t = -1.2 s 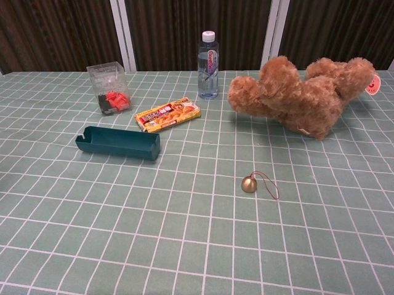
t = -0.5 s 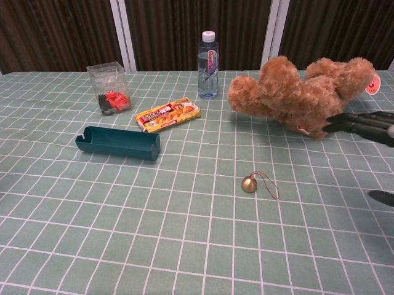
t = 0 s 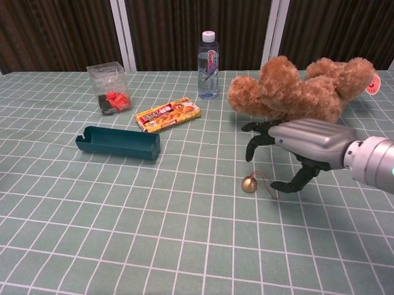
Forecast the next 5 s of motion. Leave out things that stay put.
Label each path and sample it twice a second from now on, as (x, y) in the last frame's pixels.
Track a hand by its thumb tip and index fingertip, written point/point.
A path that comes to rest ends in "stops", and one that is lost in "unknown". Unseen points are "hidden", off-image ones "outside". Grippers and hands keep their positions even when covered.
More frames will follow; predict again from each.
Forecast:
small brass bell with red cord: (249, 184) (249, 184) (249, 184) (249, 185) (243, 180) (248, 169) (261, 158) (258, 166) (255, 187) stops
five-fingered robot hand: (272, 185)/(249, 160) (258, 182)/(248, 170) (253, 179)/(250, 173) (251, 180)/(250, 175) (246, 173)/(246, 170) (252, 162)/(251, 158) (266, 152)/(265, 147) (263, 160)/(262, 155) (259, 181)/(258, 177) (261, 180)/(245, 168) (336, 163)/(296, 119)

